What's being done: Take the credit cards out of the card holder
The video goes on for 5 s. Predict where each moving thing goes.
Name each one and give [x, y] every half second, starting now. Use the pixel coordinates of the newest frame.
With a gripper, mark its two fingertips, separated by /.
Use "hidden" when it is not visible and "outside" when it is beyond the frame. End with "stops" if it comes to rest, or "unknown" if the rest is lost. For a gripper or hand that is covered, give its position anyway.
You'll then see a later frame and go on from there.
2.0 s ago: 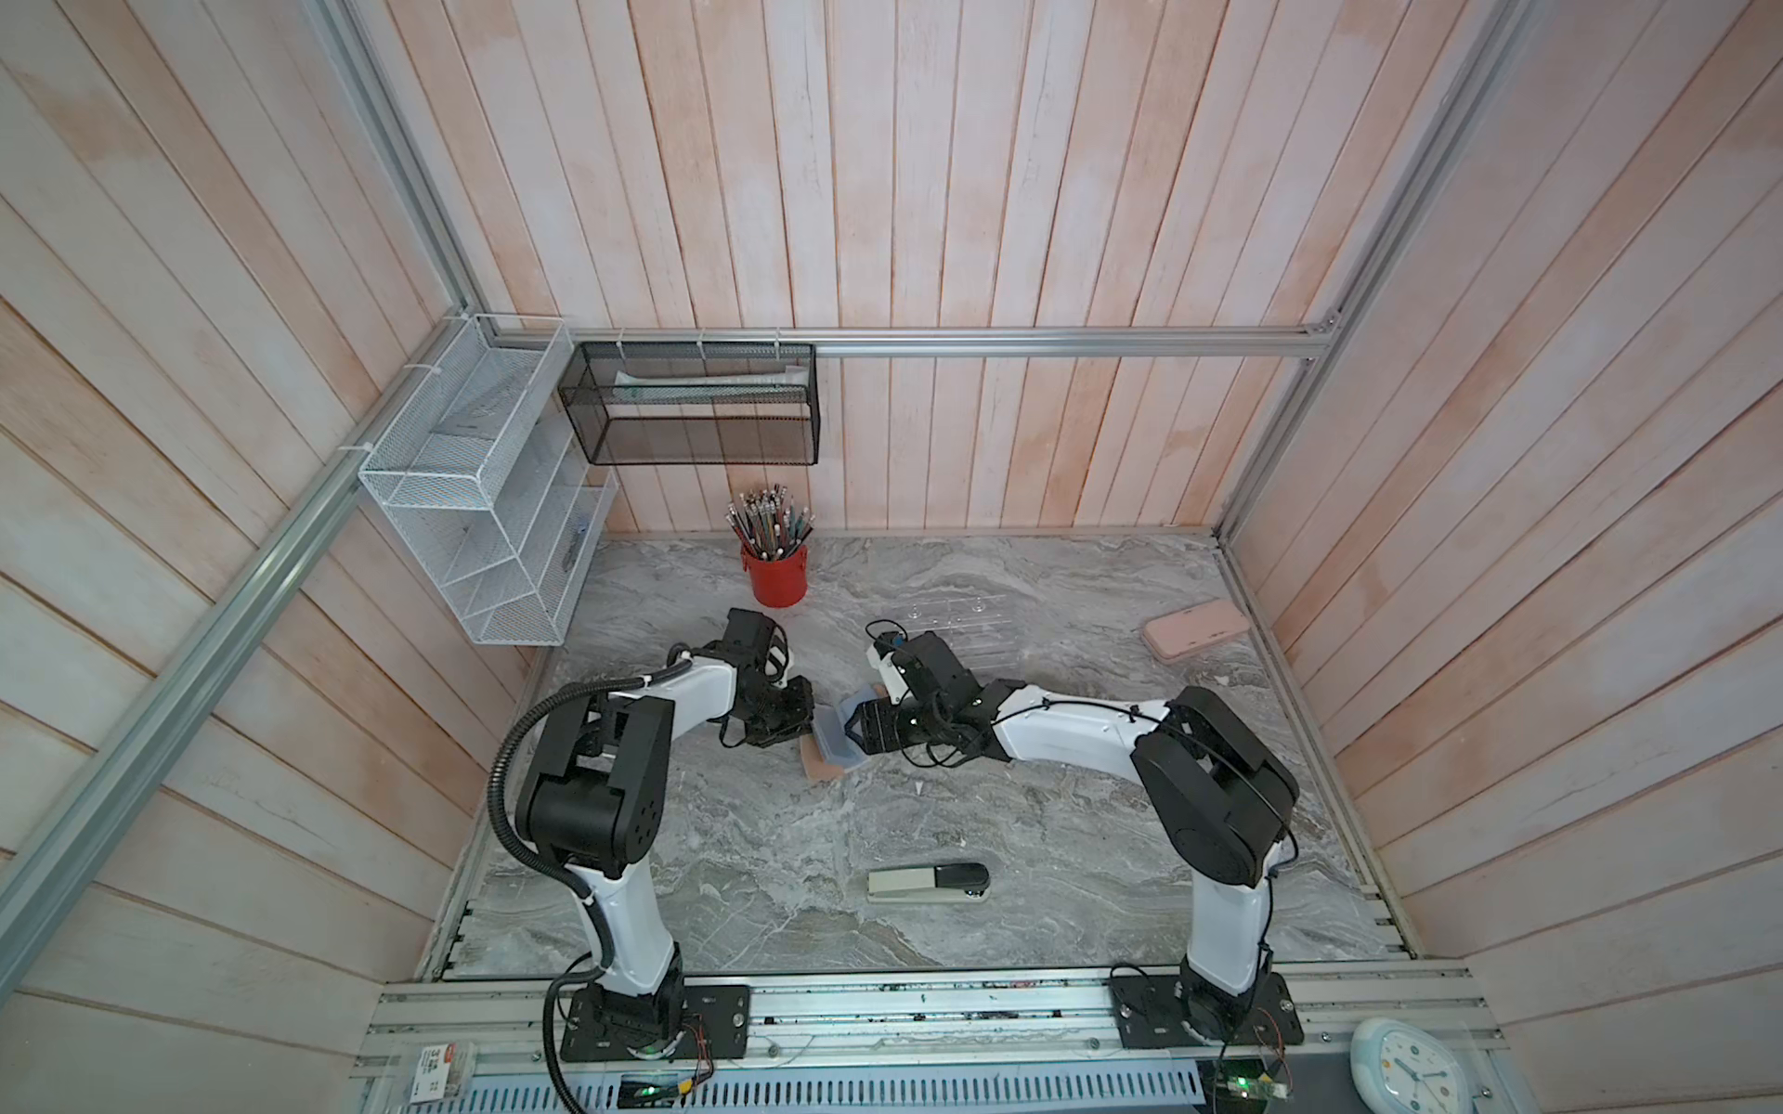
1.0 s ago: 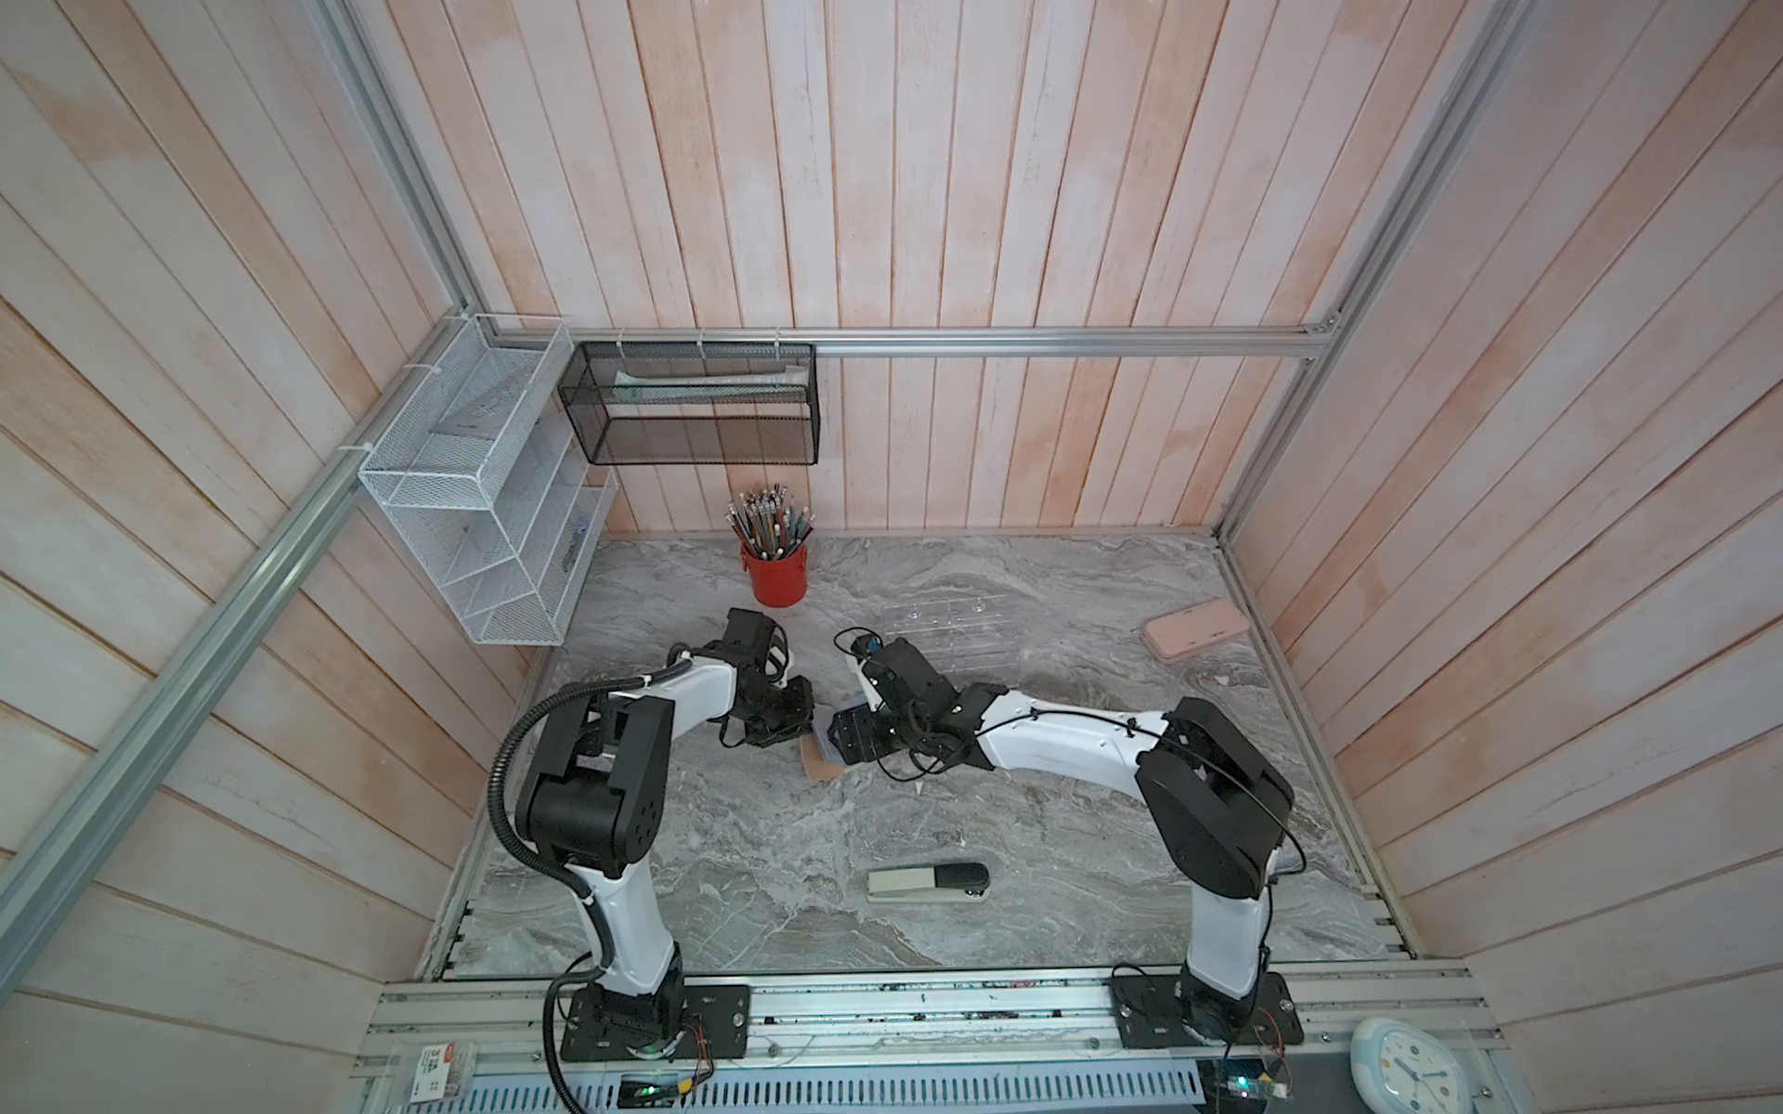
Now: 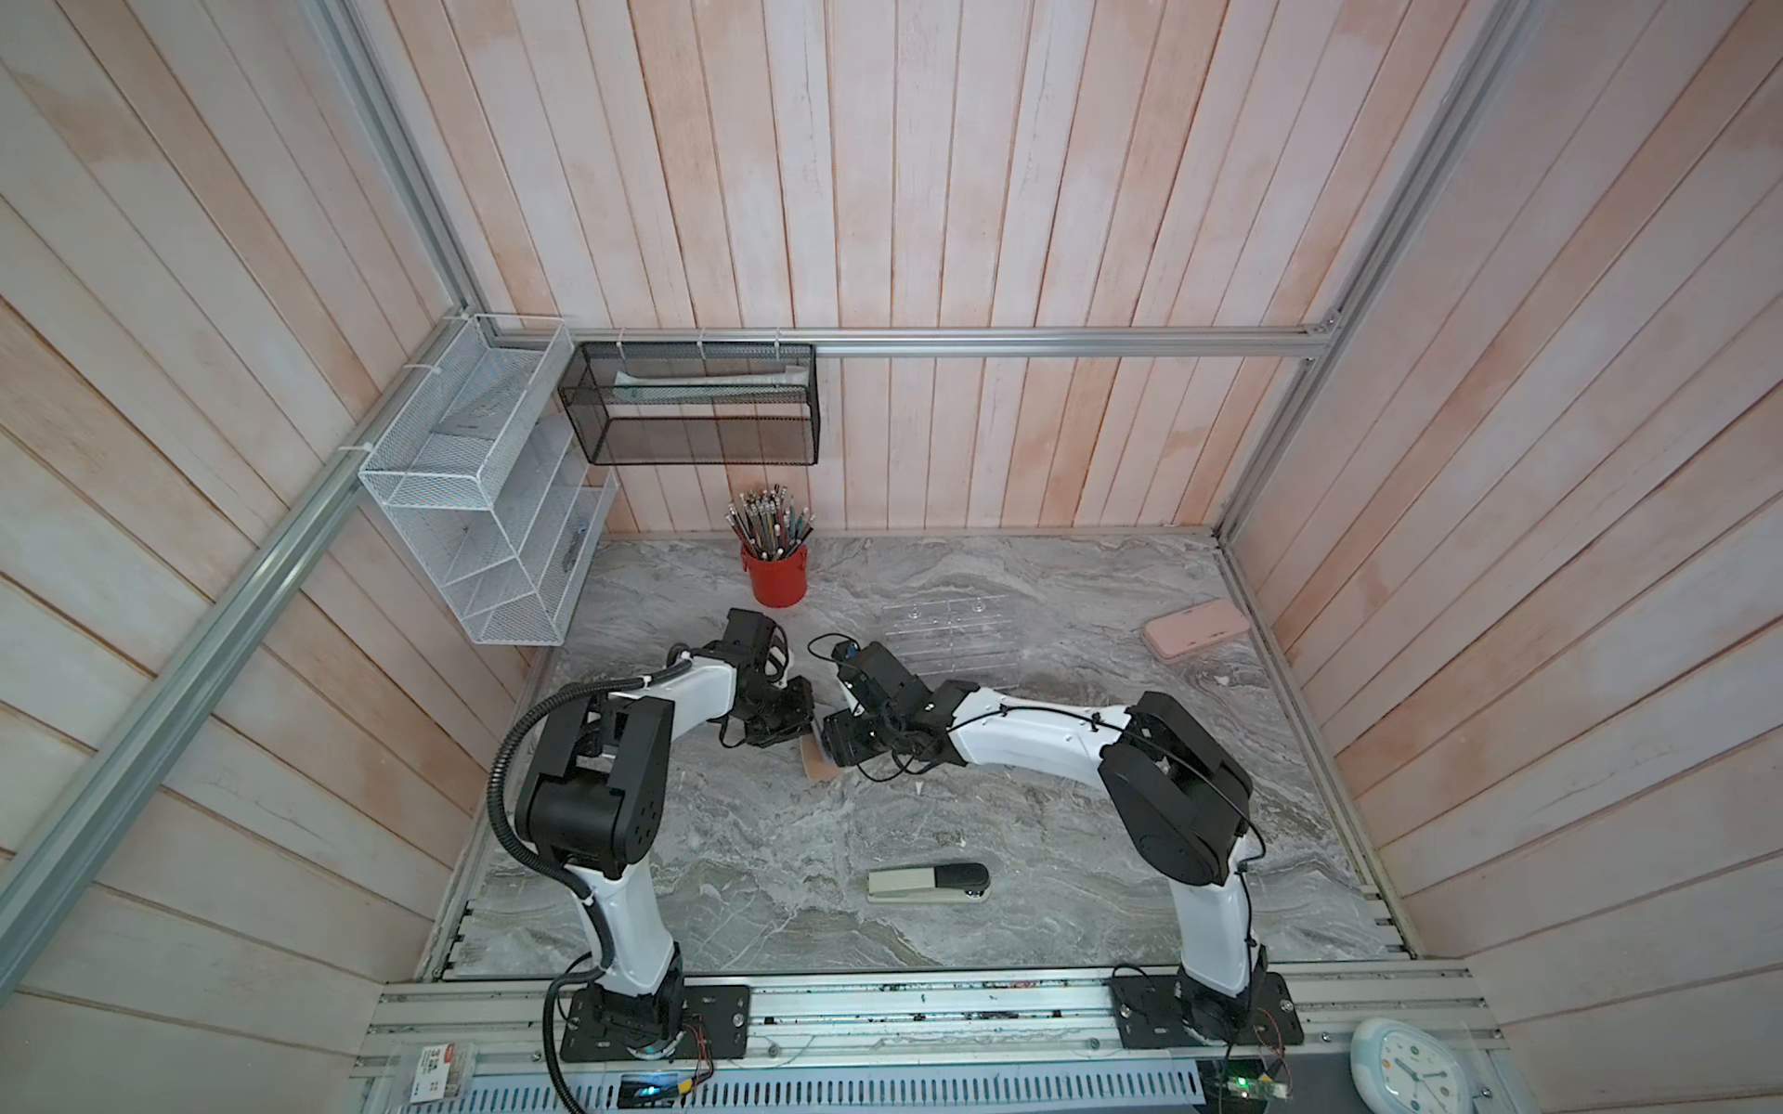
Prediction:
robot's left gripper: [815, 729]/[817, 728] [815, 729]/[817, 728] [815, 729]/[817, 728] [812, 729]/[814, 728] [806, 725]/[811, 722] [778, 713]/[802, 699] [798, 700]/[836, 660] [809, 741]/[839, 693] [801, 739]/[830, 692] stops

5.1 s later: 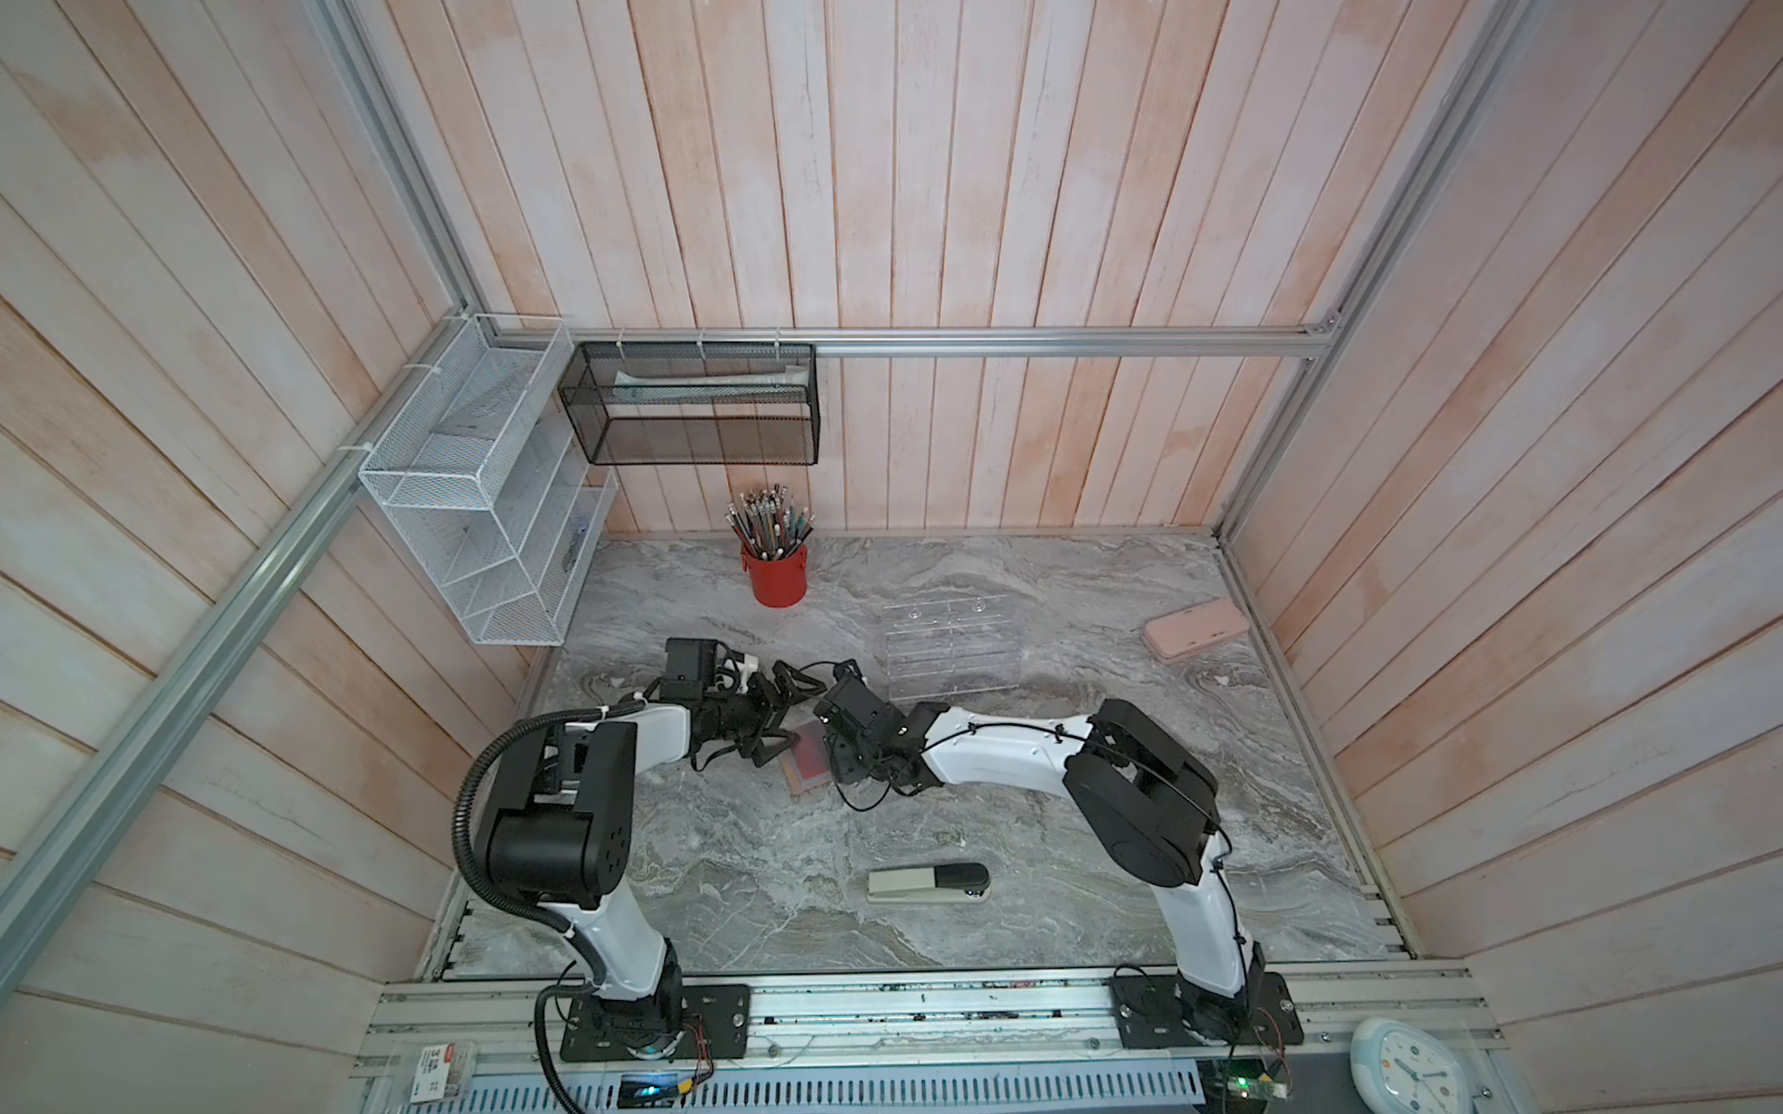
robot's right gripper: [835, 750]/[876, 734] [834, 741]/[876, 723] [830, 742]/[872, 722] [831, 742]/[872, 721] [847, 736]/[889, 717] [847, 742]/[890, 724] [864, 740]/[905, 728] [864, 717]/[906, 712] [862, 725]/[895, 721] [872, 704]/[903, 701] [870, 706]/[898, 702]

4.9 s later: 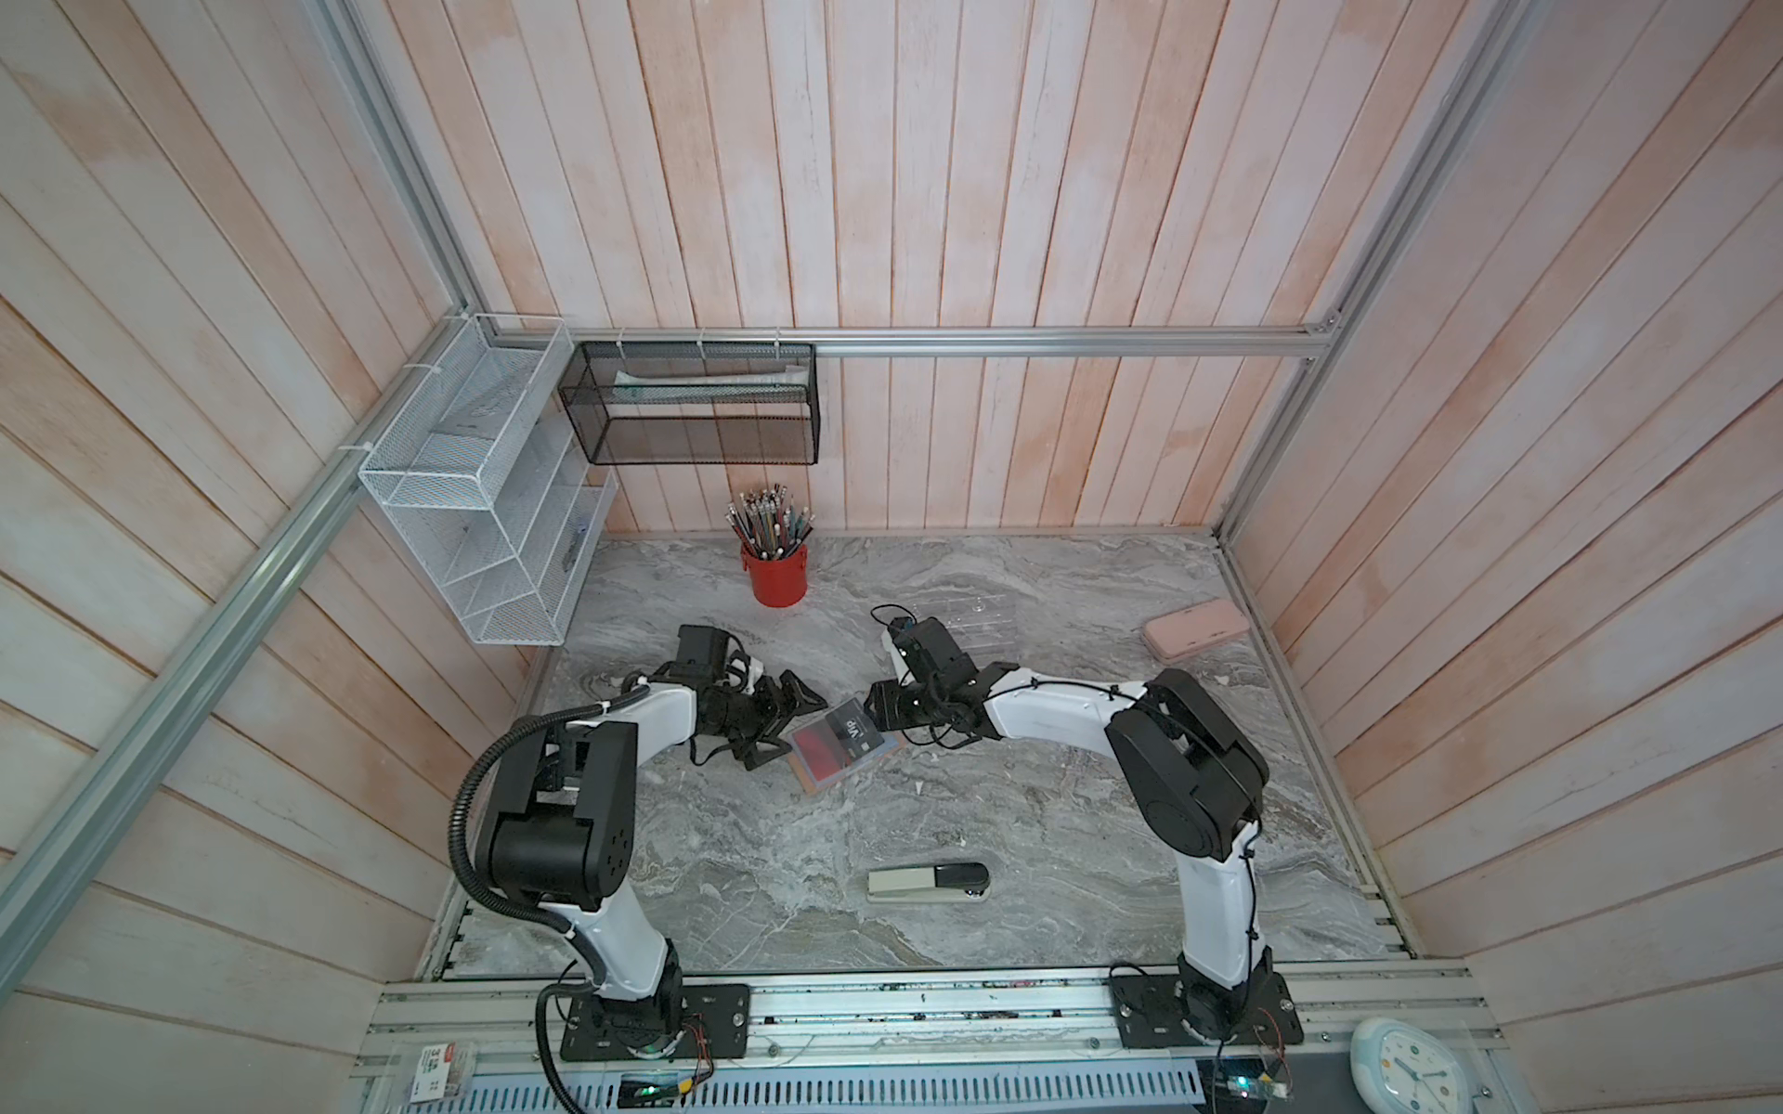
robot's left gripper: [791, 746]/[826, 706] [791, 746]/[826, 706] [790, 752]/[825, 712] [792, 751]/[828, 711] [797, 735]/[831, 689] [819, 730]/[845, 680] [822, 744]/[847, 693] [830, 751]/[857, 701] [832, 749]/[853, 712] [832, 751]/[847, 729] [834, 751]/[843, 739]
robot's right gripper: [865, 708]/[895, 703] [886, 700]/[895, 699] [893, 722]/[895, 722] [895, 740]/[917, 738] [860, 717]/[906, 713] [840, 752]/[878, 750] [847, 770]/[882, 772] stops

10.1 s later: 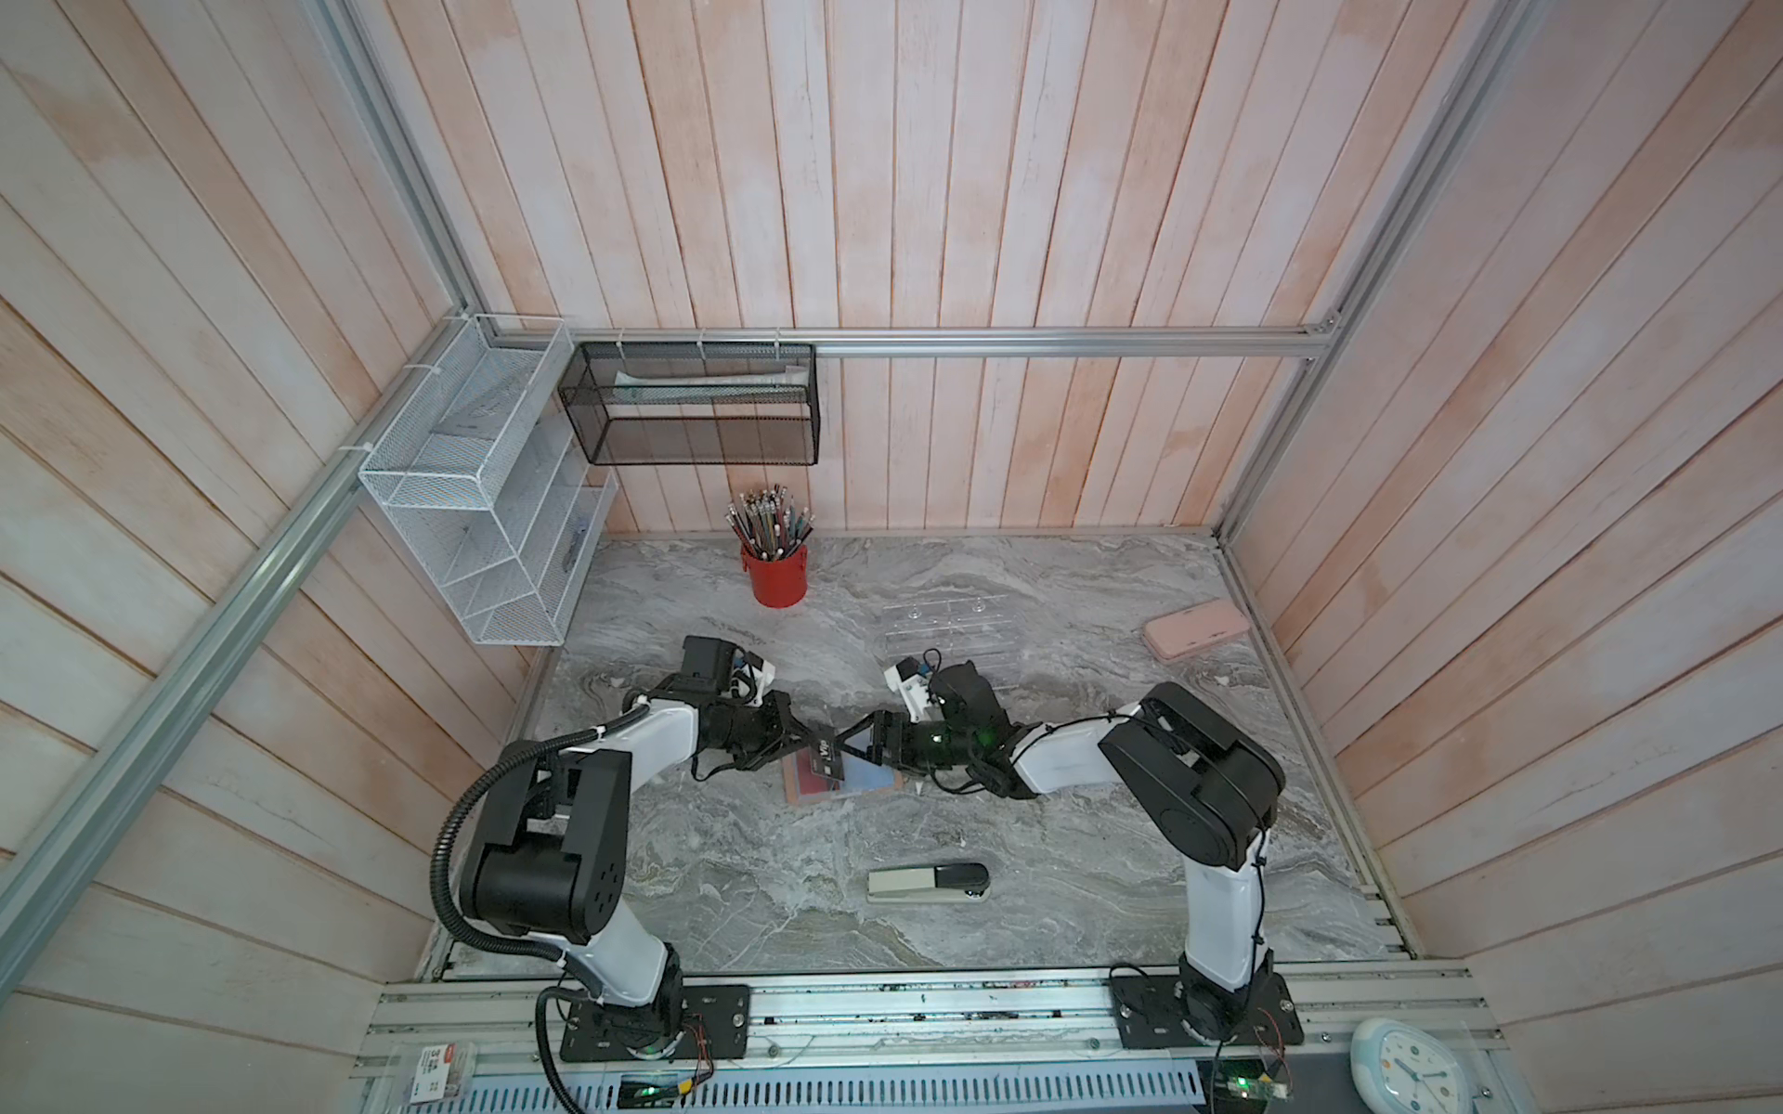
black credit card: [827, 758] [813, 744] [848, 685] [883, 627] [914, 646] [922, 668] [925, 678] [922, 685] [922, 691] stops
robot's left gripper: [813, 738]/[814, 737] [802, 723]/[803, 722] [830, 675]/[831, 675] [892, 617]/[893, 618] [921, 637]/[921, 638] [933, 656]/[933, 657] [937, 664]/[937, 665] [935, 674]/[935, 675] [933, 679]/[934, 680] stops
robot's right gripper: [837, 743]/[868, 753] [849, 742]/[883, 750] [914, 691]/[951, 701] [989, 691]/[1035, 708] [1026, 693]/[1071, 714] stops

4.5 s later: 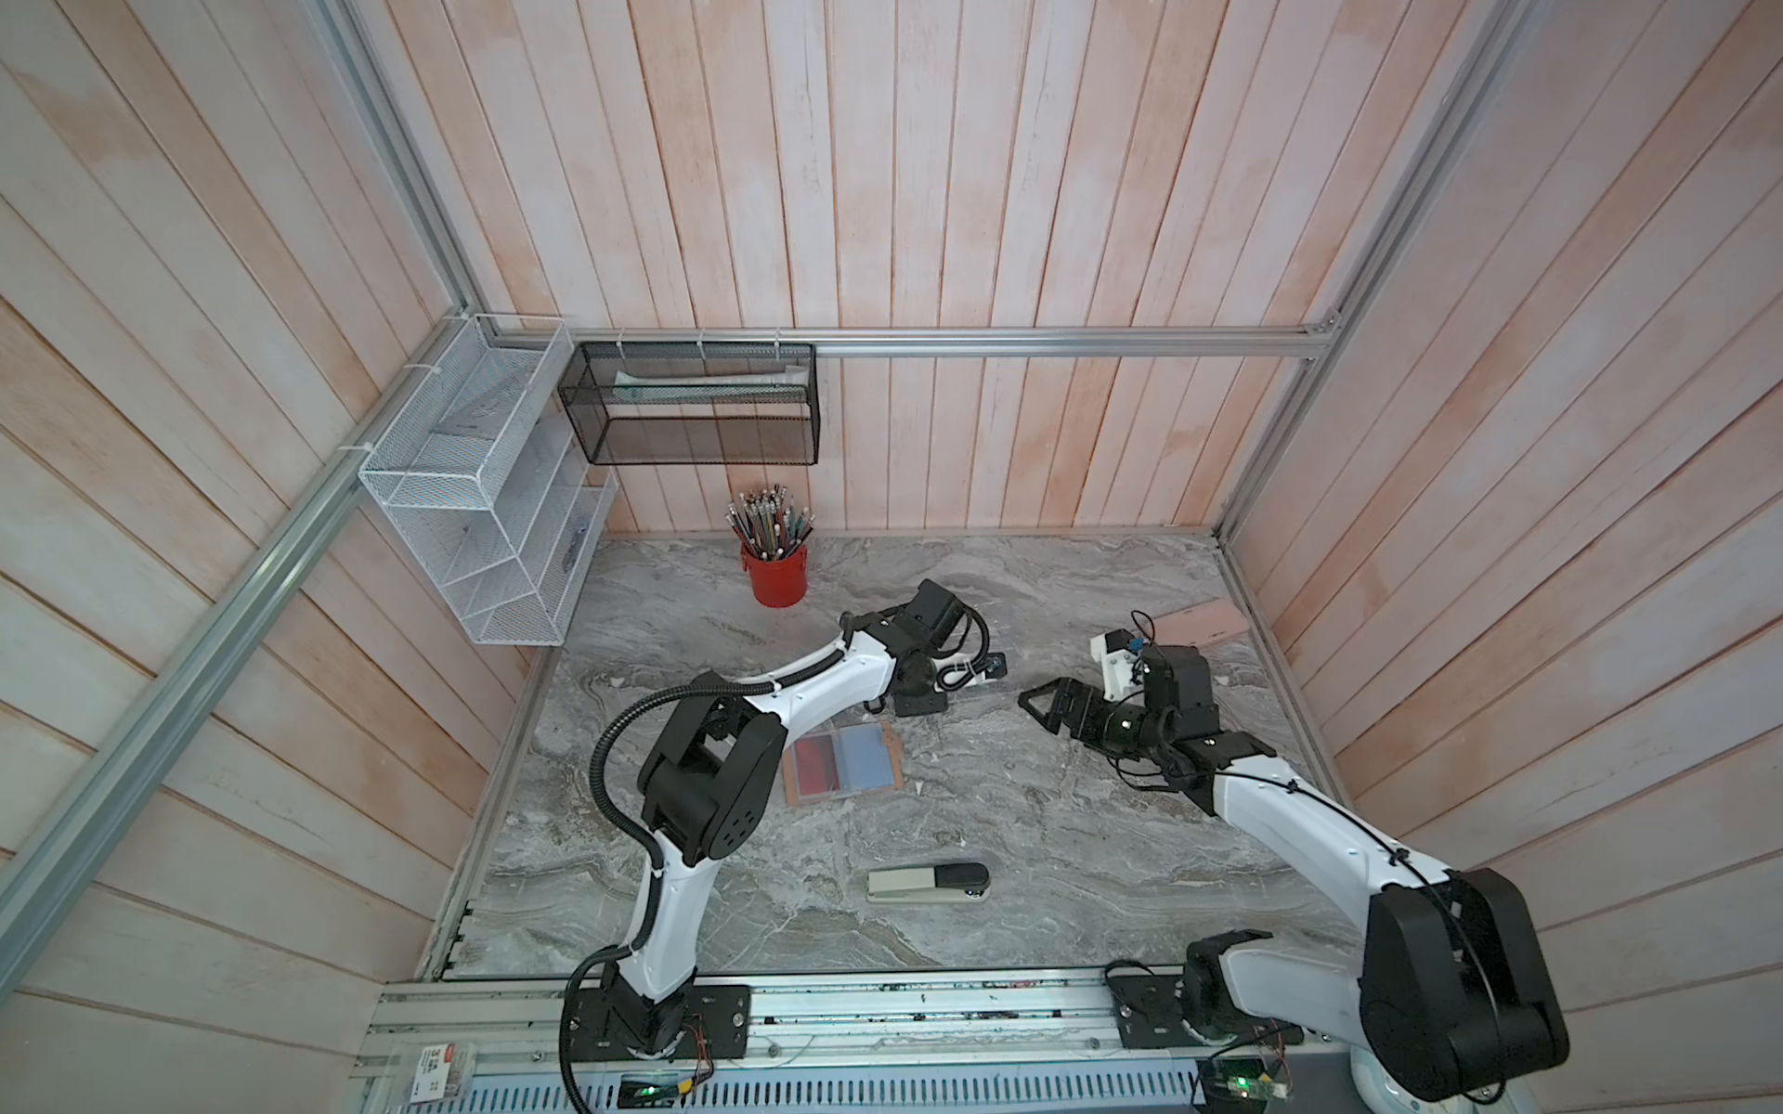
robot's left gripper: [931, 687]/[932, 688] [931, 685]/[932, 692] [929, 674]/[931, 691] [928, 671]/[931, 696] [924, 647]/[933, 681] [902, 618]/[935, 679] [897, 646]/[929, 705] [897, 638]/[927, 695] [893, 621]/[922, 678] stops

